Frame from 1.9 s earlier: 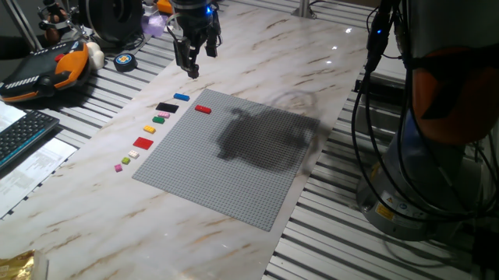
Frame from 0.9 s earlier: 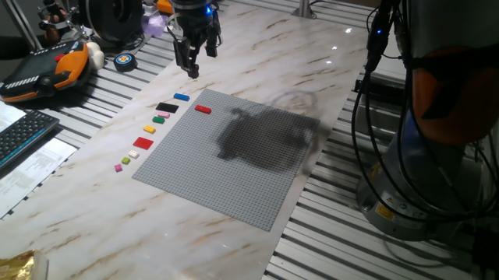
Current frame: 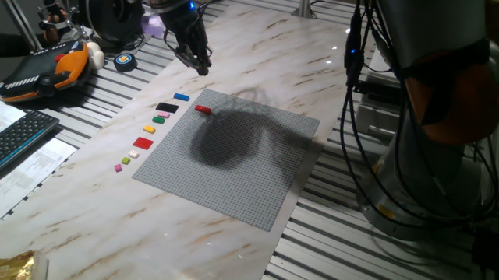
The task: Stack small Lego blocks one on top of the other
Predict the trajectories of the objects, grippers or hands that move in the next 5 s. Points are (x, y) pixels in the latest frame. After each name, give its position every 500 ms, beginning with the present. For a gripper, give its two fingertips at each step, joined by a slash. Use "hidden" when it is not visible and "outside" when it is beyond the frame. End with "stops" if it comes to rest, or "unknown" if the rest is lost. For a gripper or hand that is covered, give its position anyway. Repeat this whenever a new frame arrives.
black robot gripper: (203, 75)/(208, 65) (204, 73)/(208, 66) (204, 72)/(207, 66) (199, 74)/(202, 68) (189, 75)/(193, 68) (178, 74)/(181, 68) (166, 72)/(170, 66) (166, 72)/(170, 66) (166, 77)/(169, 71) (165, 82)/(169, 75) (169, 87)/(173, 79)

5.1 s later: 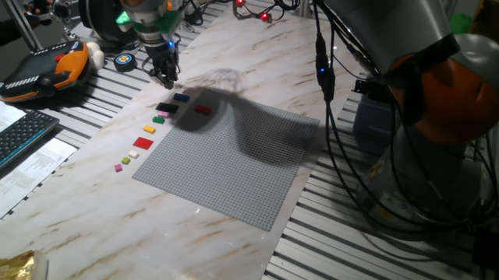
black robot gripper: (169, 88)/(174, 79) (169, 88)/(175, 79) (171, 90)/(176, 81) (175, 96)/(181, 86) (178, 100)/(183, 91) (179, 103)/(185, 93) stops

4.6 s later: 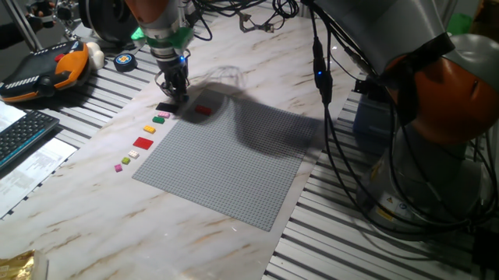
blue Lego brick: (182, 97) (181, 98) (181, 98) (184, 101) (188, 103) (189, 103) (189, 104) (193, 111) (196, 115) stops
black robot gripper: (179, 103)/(183, 94) (179, 102)/(182, 95) (179, 102)/(182, 96) (183, 105)/(186, 98) (187, 107)/(190, 101) (188, 107)/(191, 101) (189, 108)/(192, 102) (192, 114)/(196, 108) (195, 118)/(198, 112) stops

